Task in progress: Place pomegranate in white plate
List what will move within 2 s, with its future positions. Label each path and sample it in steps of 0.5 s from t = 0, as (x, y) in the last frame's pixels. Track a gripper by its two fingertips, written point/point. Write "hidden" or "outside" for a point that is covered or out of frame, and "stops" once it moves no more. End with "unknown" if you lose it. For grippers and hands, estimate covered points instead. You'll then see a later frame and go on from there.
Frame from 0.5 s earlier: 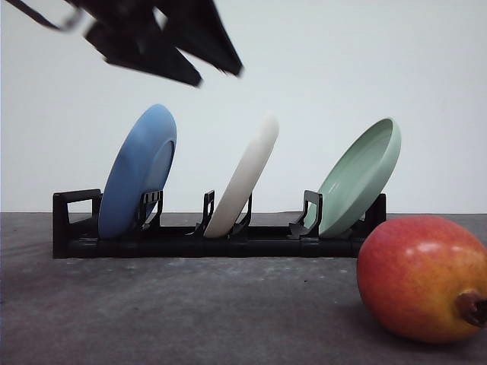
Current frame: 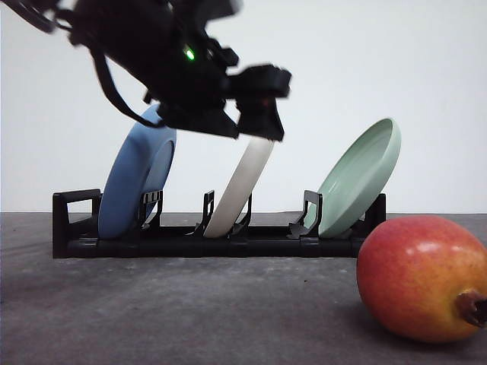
white plate: (243, 176) (243, 176) (235, 167) (229, 113) (225, 42)
robot's left gripper: (253, 136)/(282, 137) (259, 164)/(274, 165) (270, 165)/(270, 166) (258, 94)/(258, 94) outside

